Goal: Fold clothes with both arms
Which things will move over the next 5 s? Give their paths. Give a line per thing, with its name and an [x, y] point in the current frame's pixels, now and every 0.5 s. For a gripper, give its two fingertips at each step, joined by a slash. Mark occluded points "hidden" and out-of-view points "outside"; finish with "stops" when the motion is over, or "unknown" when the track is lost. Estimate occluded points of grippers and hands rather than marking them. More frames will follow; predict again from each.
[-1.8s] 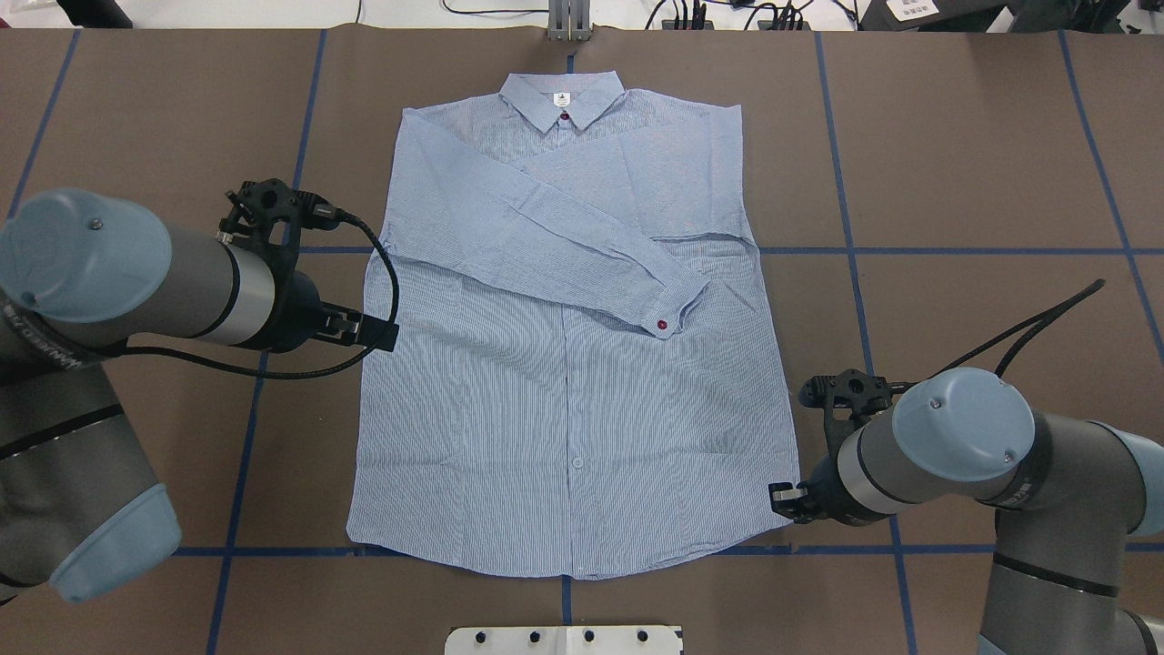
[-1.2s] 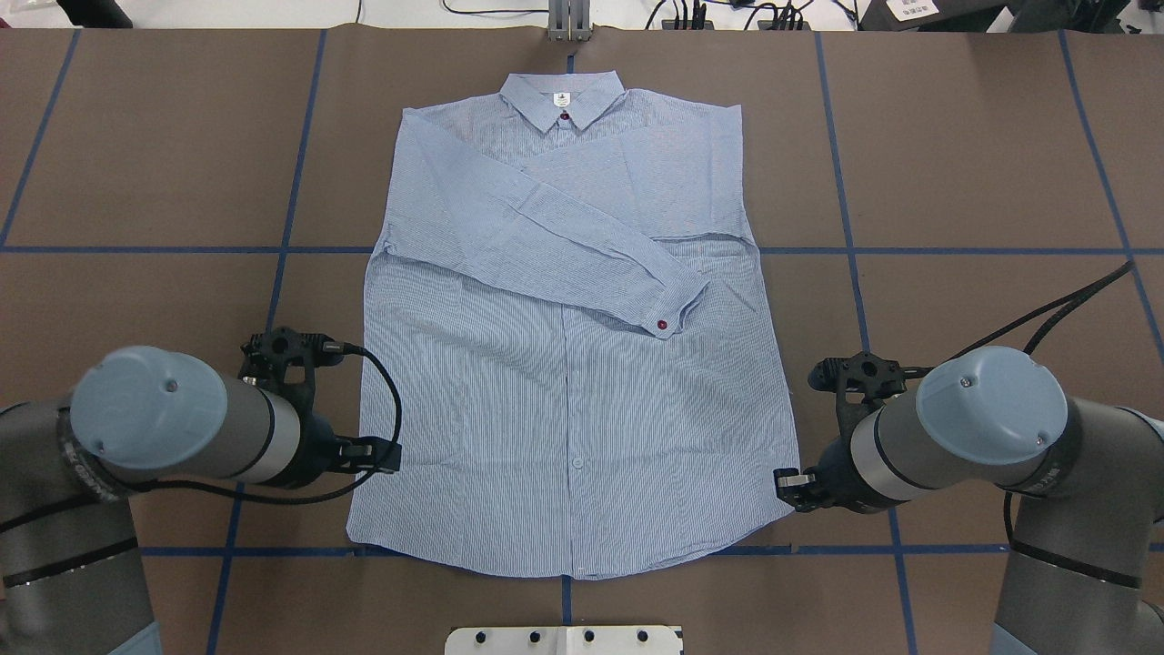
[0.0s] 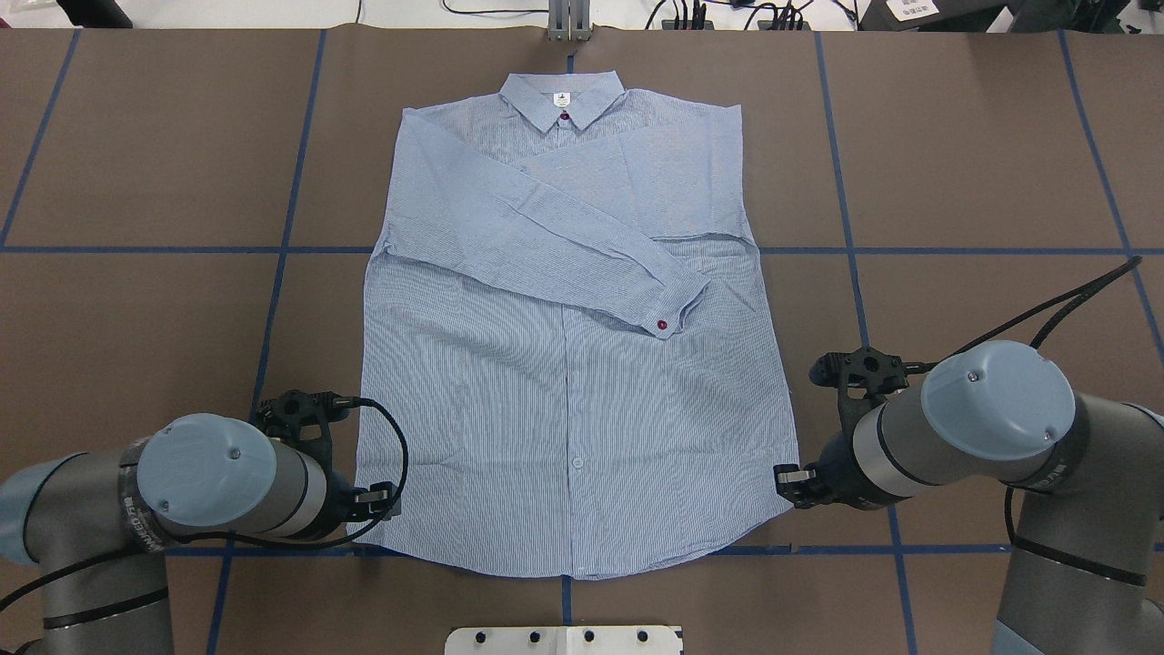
robot's left gripper: [331, 518]/[387, 510] [330, 519]/[382, 511] [336, 519]/[379, 513] [339, 523]/[379, 517] [347, 522]/[374, 518] [346, 522]/[373, 518] [347, 525]/[372, 521] [356, 526]/[361, 525] [351, 531]/[352, 530] [339, 534]/[341, 534] [335, 534]/[336, 534]
robot's right gripper: [798, 500]/[799, 500] [797, 500]/[799, 500] [798, 499]/[799, 499] [798, 500]/[799, 500] [799, 498]/[800, 498] [800, 497]/[801, 497] [801, 494]/[802, 494] [802, 493]/[804, 493] [802, 495]/[803, 495] [811, 480]/[812, 480] [819, 477]/[820, 477]

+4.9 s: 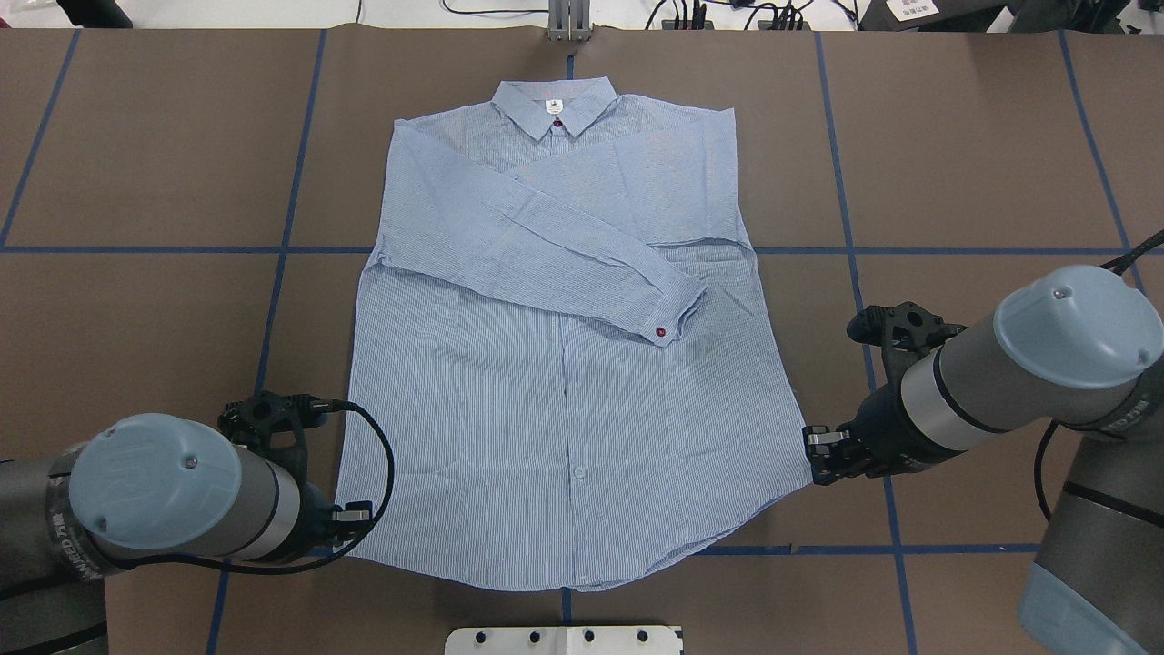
light blue striped shirt: [566, 346] [564, 364] [565, 395] [559, 385] [556, 349] [554, 309] [550, 286] [546, 270] [547, 260] [547, 253] [549, 247]
robot's left gripper: [337, 534]/[338, 534] [333, 550]/[335, 550] [334, 604]/[335, 604] [343, 594]/[344, 593] [327, 501]/[329, 501] [306, 405]/[307, 405] [319, 357]/[320, 357] [289, 288]/[291, 288] [312, 240]/[314, 240] [311, 200]/[312, 200] [331, 178]/[332, 178]
robot's right gripper: [816, 476]/[817, 476] [823, 495]/[825, 495] [830, 555]/[832, 556] [817, 503]/[818, 503] [791, 422]/[792, 422] [770, 352]/[771, 352] [762, 266]/[762, 266] [767, 210]/[768, 211] [753, 153]/[754, 153] [736, 121]/[737, 121] [735, 115]/[736, 115]

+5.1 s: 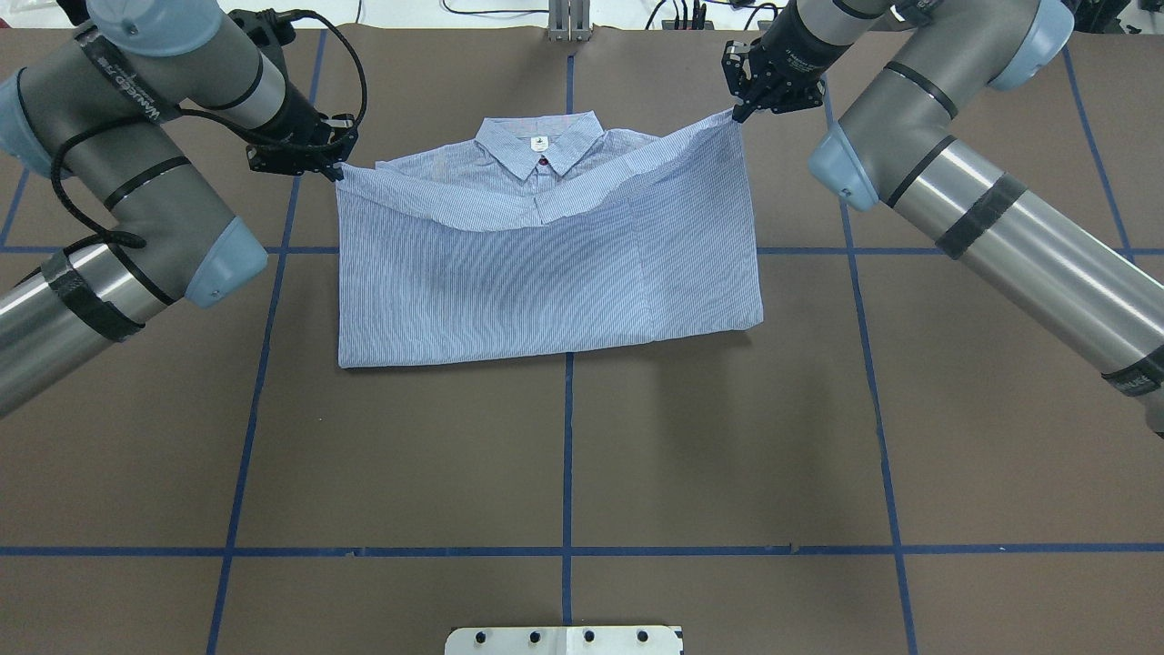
robot's left gripper: [336, 175]/[337, 175] [334, 178]/[335, 178] [332, 179]/[333, 179] [334, 178]/[335, 178] [336, 177]/[337, 176] [323, 176]/[346, 170] [293, 160]/[357, 140] [294, 152]/[360, 131] stops
robot's right gripper: [736, 117]/[737, 117] [744, 125]/[744, 125] [749, 130]/[750, 130] [746, 127]/[746, 128] [737, 124]/[737, 124] [730, 122]/[743, 127] [713, 111]/[771, 136] [729, 194]/[789, 216] [732, 288]/[793, 303] [717, 319]/[778, 330] [721, 326]/[777, 335]

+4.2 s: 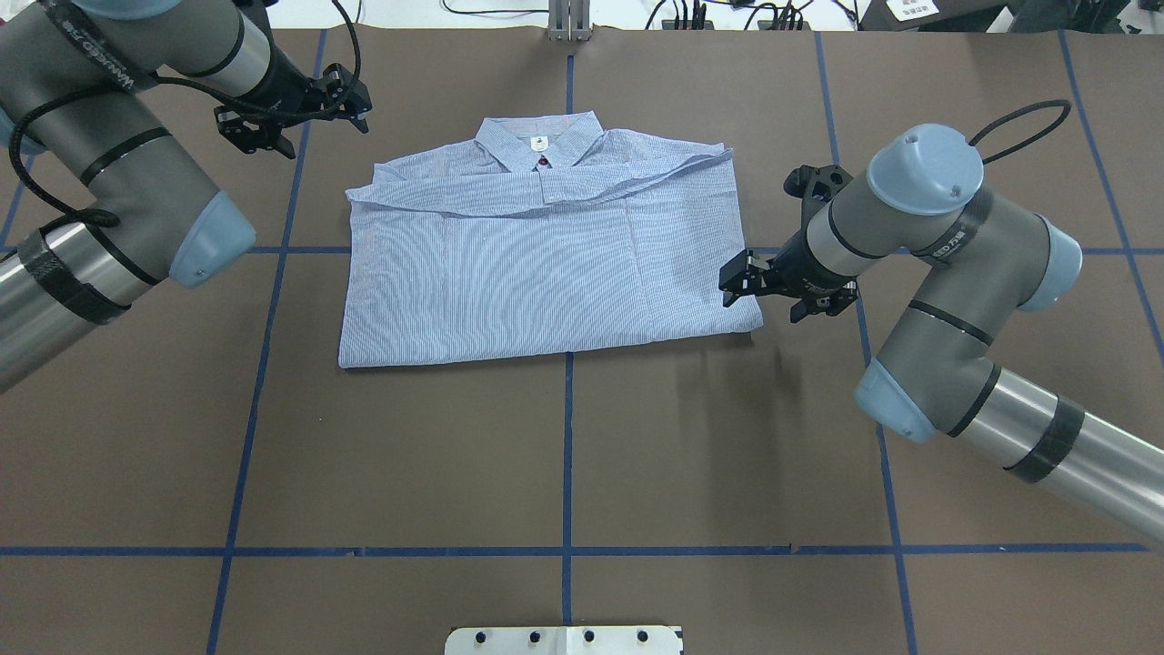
light blue striped shirt: [549, 247] [549, 247] [549, 247] [555, 252] [582, 271] [609, 290] [638, 323] [670, 374] [701, 424] [720, 455] [720, 455]
robot's left gripper: [295, 151]/[362, 128] [296, 149]/[363, 126] [295, 149]/[362, 126] [294, 149]/[361, 126] [291, 146]/[359, 122] [288, 142]/[356, 118] [287, 140]/[356, 116] [281, 143]/[350, 119] [283, 146]/[353, 121] [341, 224]/[411, 205] [431, 376]/[498, 347]
robot's right gripper: [727, 302]/[789, 316] [716, 323]/[778, 334] [722, 326]/[776, 335] [734, 330]/[760, 334] [746, 332]/[747, 332] [789, 362]/[790, 362] [864, 449]/[865, 449] [874, 579]/[875, 579] outside [849, 589]/[906, 592] [820, 443]/[889, 453]

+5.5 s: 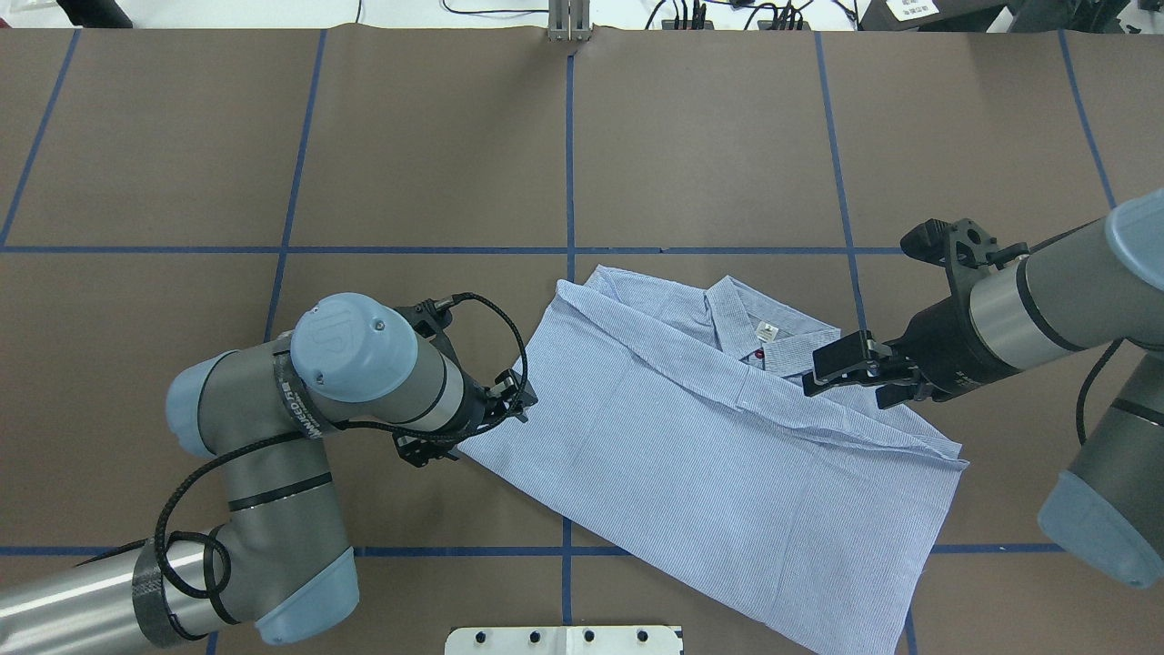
light blue striped shirt: [720, 455] [720, 455] [720, 455] [720, 455] [720, 455] [720, 455] [720, 455] [721, 455] [722, 455] [715, 451] [699, 441]
robot's left gripper: [457, 449]/[520, 415] [458, 466]/[515, 434] [460, 460]/[508, 433] [456, 445]/[499, 421] [455, 443]/[497, 418] [455, 445]/[497, 420] [457, 452]/[498, 427] [461, 455]/[498, 431] [483, 443]/[484, 442] [481, 435]/[482, 435] [464, 386]/[464, 386]
robot's right gripper: [806, 389]/[874, 400] [801, 382]/[869, 393] [802, 380]/[870, 392] [802, 381]/[870, 392] [803, 380]/[871, 392] [805, 380]/[872, 392] [806, 379]/[874, 391] [807, 377]/[875, 389] [810, 372]/[878, 385] stops

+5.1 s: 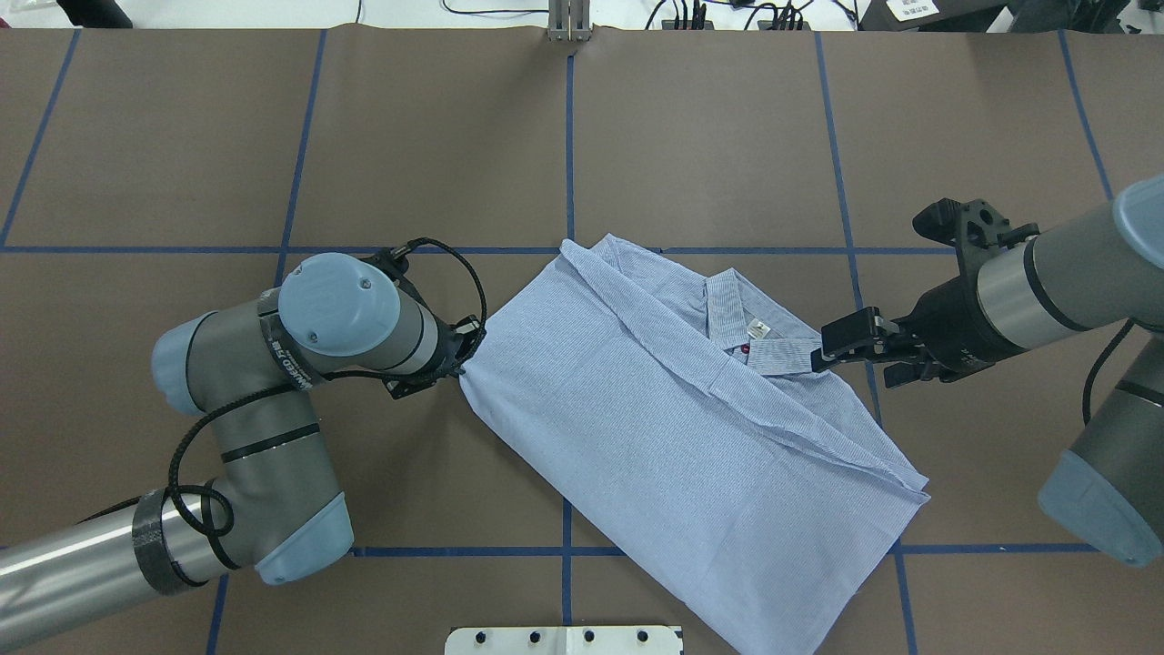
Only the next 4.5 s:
light blue striped shirt: [695, 438] [660, 413] [636, 381] [628, 359] [622, 346] [616, 333] [607, 316] stops
robot's left gripper: [456, 368]/[457, 367] [446, 293]/[446, 293] [460, 219]/[460, 219] [489, 179]/[489, 178] [498, 156]/[499, 156] [505, 140]/[506, 140] [499, 119]/[499, 118] [491, 119]/[505, 113] [461, 114]/[520, 97] [405, 147]/[467, 135]
robot's right gripper: [814, 365]/[882, 379] [815, 358]/[883, 373] [815, 355]/[883, 370] [815, 351]/[882, 367] [814, 346]/[881, 361] [814, 344]/[882, 359] [814, 344]/[882, 359] [812, 344]/[880, 358] [784, 330]/[852, 341] [725, 329]/[796, 327]

